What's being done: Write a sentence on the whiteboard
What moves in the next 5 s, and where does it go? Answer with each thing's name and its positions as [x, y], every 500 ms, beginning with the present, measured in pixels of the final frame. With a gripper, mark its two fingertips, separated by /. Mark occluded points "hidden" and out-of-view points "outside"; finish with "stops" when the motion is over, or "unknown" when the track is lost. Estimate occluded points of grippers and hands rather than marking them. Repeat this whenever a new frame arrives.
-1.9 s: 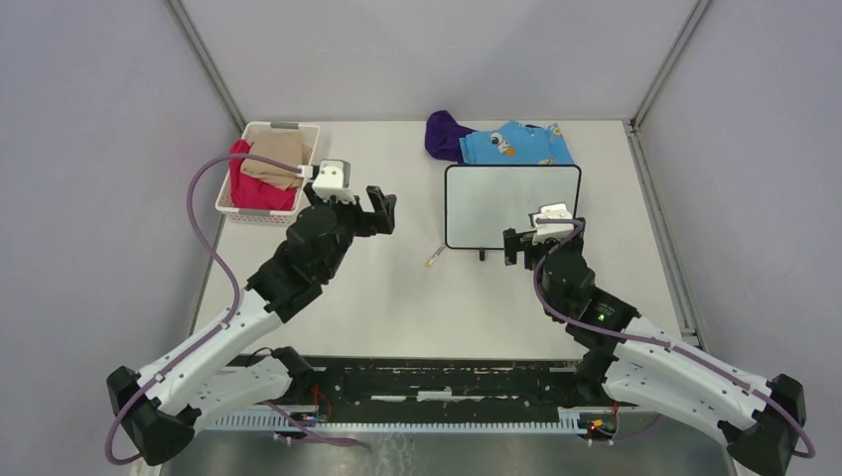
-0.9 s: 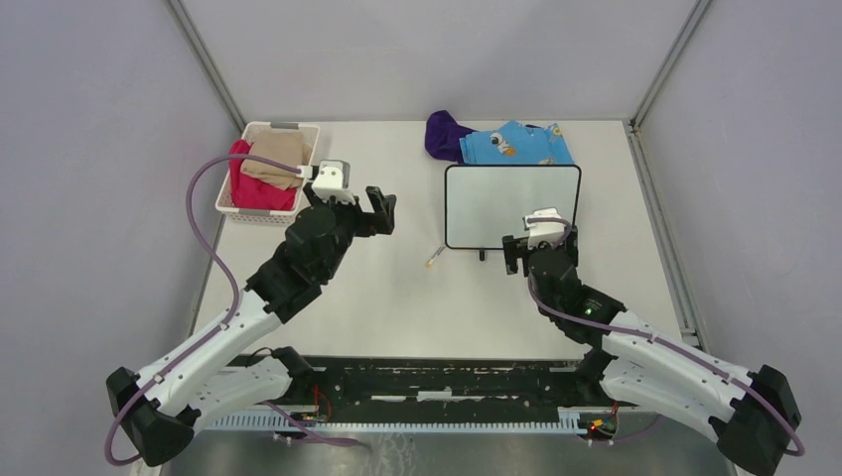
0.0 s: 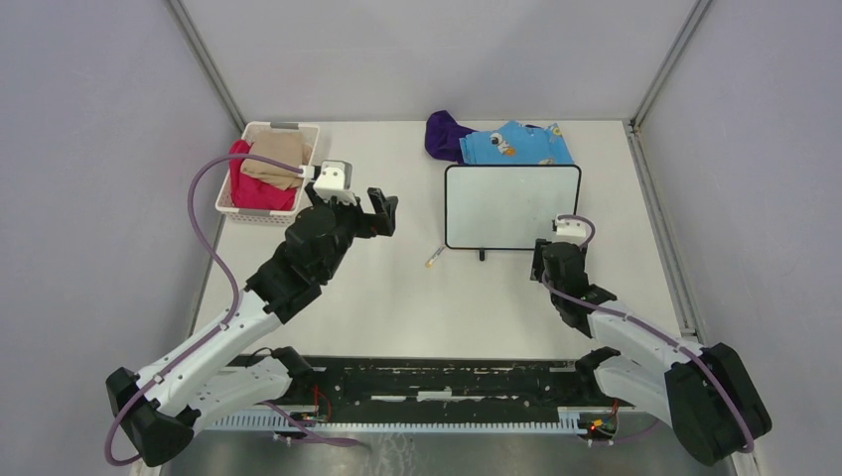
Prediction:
black-framed whiteboard: [512, 206] [512, 206] [512, 206] [510, 207] [508, 207] [505, 209] [494, 220] [500, 224] [507, 227] stops
robot's left gripper: [355, 193]/[394, 196] [357, 194]/[396, 198] [358, 194]/[397, 198] [358, 194]/[398, 198] [360, 195]/[399, 199] [361, 195]/[400, 200] [362, 195]/[401, 200] [363, 196]/[402, 201] [364, 197]/[402, 202] [365, 199]/[404, 203] [377, 211]/[414, 220]
robot's right gripper: [540, 260]/[564, 262] [541, 259]/[561, 261] [539, 252]/[552, 253] [542, 253]/[546, 253] [541, 258]/[544, 259] [532, 257]/[535, 257] [528, 271]/[531, 270] [530, 275]/[534, 275] [538, 276]/[541, 276] [537, 283]/[554, 283] [531, 277]/[557, 277]

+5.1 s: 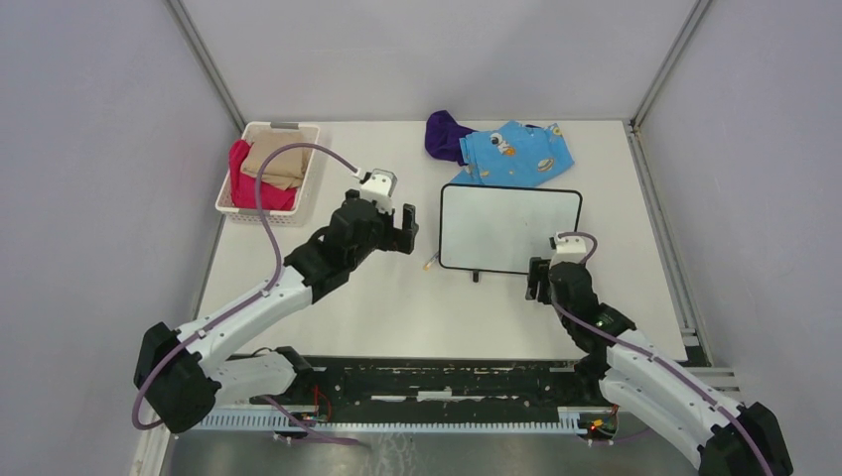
white marker pen: [441, 247] hidden hidden hidden hidden [409, 259] hidden [378, 271] stops
yellow marker cap: hidden hidden hidden hidden hidden [422, 245] hidden hidden [383, 251] stops
robot's left gripper: [380, 216]/[416, 226] [405, 250]/[426, 264] [417, 256]/[430, 269] [423, 256]/[431, 263] [425, 259]/[428, 262] [391, 272]/[393, 274] [372, 287]/[376, 287] [351, 261]/[387, 265] [321, 206]/[361, 200] stops
robot's right gripper: [529, 276]/[556, 276] [528, 268]/[555, 265] [530, 267]/[557, 263] [531, 267]/[558, 263] [532, 266]/[559, 262] [529, 267]/[555, 263] [508, 276]/[531, 270] [484, 287]/[510, 278] [467, 286]/[492, 278] [462, 281]/[481, 277] [466, 280]/[480, 278]

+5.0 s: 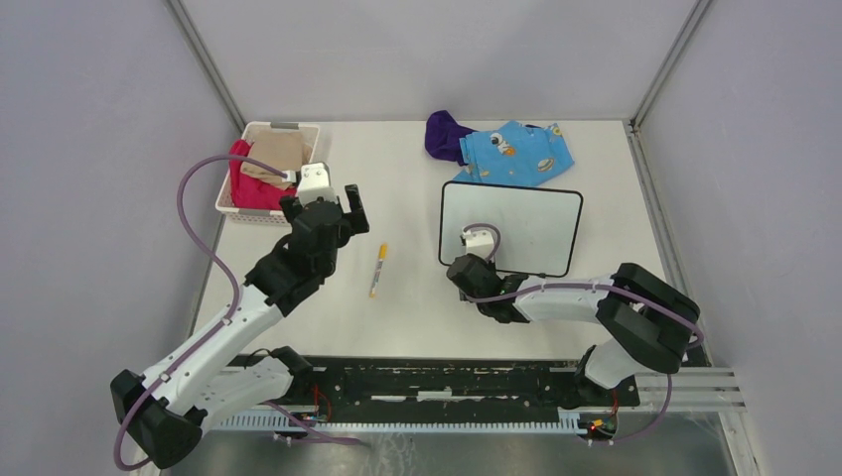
black-framed whiteboard: [510, 229] [510, 229] [501, 232] [485, 237] [474, 239] stops
robot's left gripper: [315, 209]/[356, 202] [315, 209]/[356, 201] [317, 209]/[357, 202] [317, 209]/[358, 202] [318, 209]/[358, 202] [319, 209]/[359, 202] [318, 212]/[357, 204] [335, 233]/[370, 228] [361, 249]/[393, 252] [365, 259]/[388, 261] [370, 259]/[385, 260]
robot's right gripper: [466, 280]/[480, 278] [472, 276]/[480, 275] [467, 282]/[472, 281] [451, 287]/[455, 286] [435, 294]/[455, 290] [444, 304]/[471, 294] [485, 285]/[522, 276] [491, 259]/[534, 250] [505, 264]/[548, 255] [519, 266]/[561, 261] [507, 273]/[549, 264]

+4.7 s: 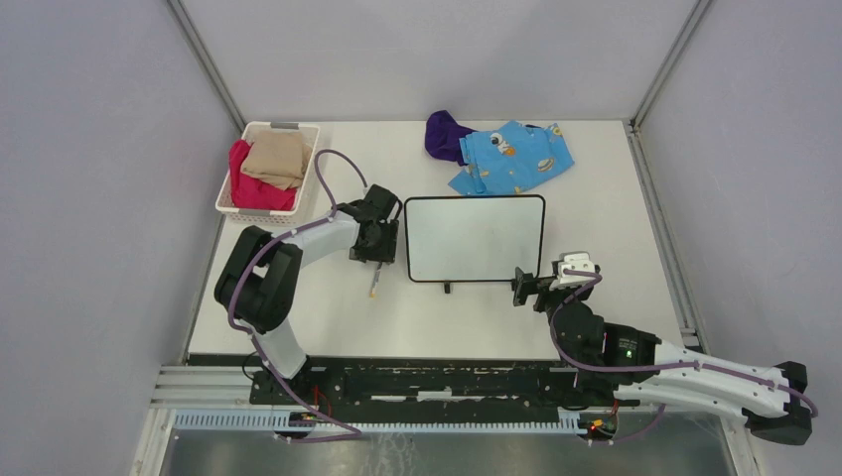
white marker pen: [378, 271] [367, 251] [357, 232] [346, 212] [359, 202] [373, 193] [386, 183] [388, 181] [388, 182] [387, 185] [389, 191]
yellow marker cap: hidden hidden hidden [339, 183] [350, 172] [361, 160] [372, 149] [375, 147] [375, 148] [374, 151] [376, 156]
robot's left gripper: [366, 260]/[388, 261] [372, 258]/[379, 258] [365, 258]/[365, 258] [343, 194]/[343, 194] [349, 167]/[349, 167] [374, 159]/[374, 159] [379, 160]/[379, 160] [382, 159]/[382, 159] [381, 159]/[381, 159] [381, 163]/[381, 163] [383, 168]/[383, 168]
robot's right gripper: [517, 268]/[559, 262] [503, 272]/[545, 262] [496, 265]/[538, 251] [479, 243]/[524, 228] [467, 229]/[513, 211] [409, 231]/[440, 194] [433, 207]/[472, 183] [462, 184]/[503, 169] [443, 187]/[476, 164] [411, 208]/[425, 177] [392, 209]/[399, 187]

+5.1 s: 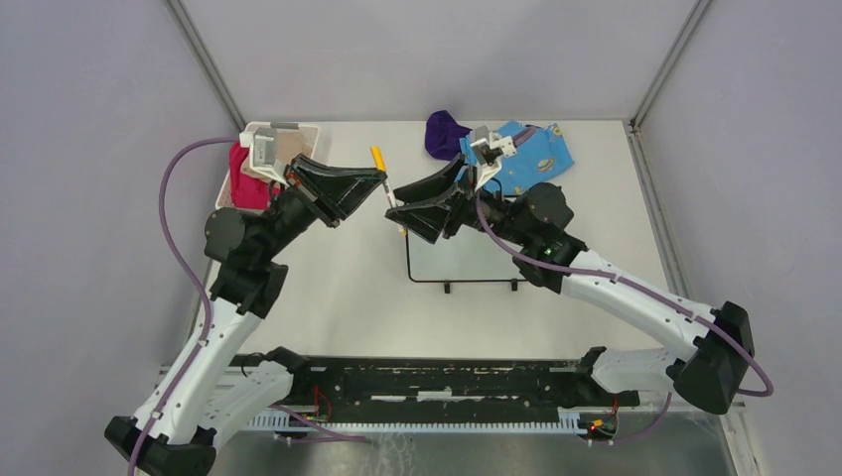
white marker pen: [389, 193] [395, 199] [402, 207] [405, 218] [407, 226] [407, 228] [407, 230] [405, 232] [404, 234] [413, 242] [424, 257]
yellow marker cap: [378, 158] [383, 167] [389, 180] [389, 191] [388, 200] [390, 201] [390, 202] [389, 204] [387, 205] [393, 211] [381, 202]
robot's left gripper: [384, 170]/[384, 170] [385, 174]/[386, 176] [388, 173]/[392, 198] [402, 183]/[403, 208] [403, 190]/[404, 203] [405, 199]/[406, 206] [405, 200]/[406, 203] [403, 203]/[404, 206] [402, 205]/[403, 208] [403, 208]/[404, 210] [394, 197]/[395, 199]
robot's right gripper: [388, 210]/[394, 192] [385, 206]/[385, 204] [399, 216]/[399, 216] [402, 228]/[402, 228] [404, 232]/[404, 232] [405, 234]/[405, 234] [405, 235]/[405, 235] [405, 240]/[410, 217] [392, 233]/[395, 214] [398, 230]/[398, 230] [416, 253]/[416, 253]

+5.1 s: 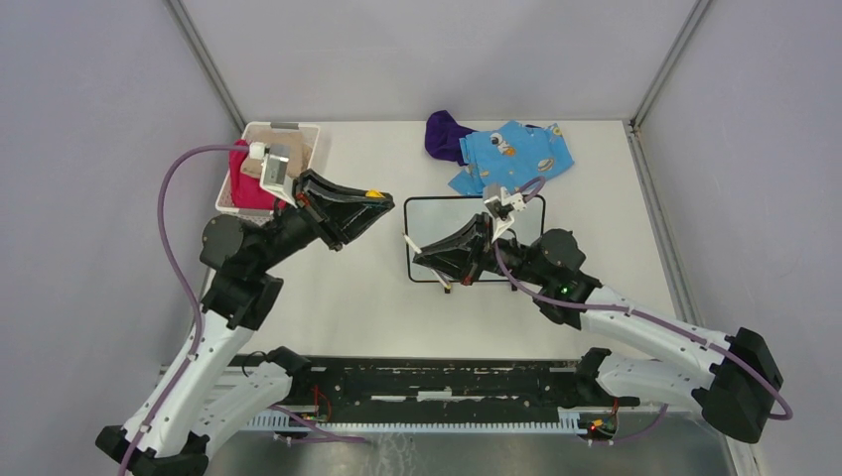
white marker pen: [428, 262] [468, 258] [489, 263] [486, 268] [483, 267] [484, 266] [482, 265] [479, 265] [472, 265] [463, 265] [458, 267]
yellow marker cap: [376, 197] hidden hidden hidden [368, 276] stops
robot's left gripper: [392, 194]/[393, 197] [356, 197]/[359, 197] [355, 262]/[359, 262] [365, 274]/[368, 274] [367, 278]/[371, 278] [365, 278]/[375, 277] [357, 270]/[379, 267] [360, 191]/[391, 190] [432, 204]/[439, 228] [441, 234]/[439, 260] [444, 249]/[443, 258]
robot's right gripper: [416, 253]/[416, 253] [455, 243]/[455, 243] [484, 257]/[484, 257] [479, 261]/[479, 261] [476, 261]/[476, 261] [476, 259]/[476, 259] [476, 257]/[476, 257] [473, 252]/[473, 252] [462, 251]/[462, 251] [443, 253]/[443, 253] [440, 257]/[440, 257]

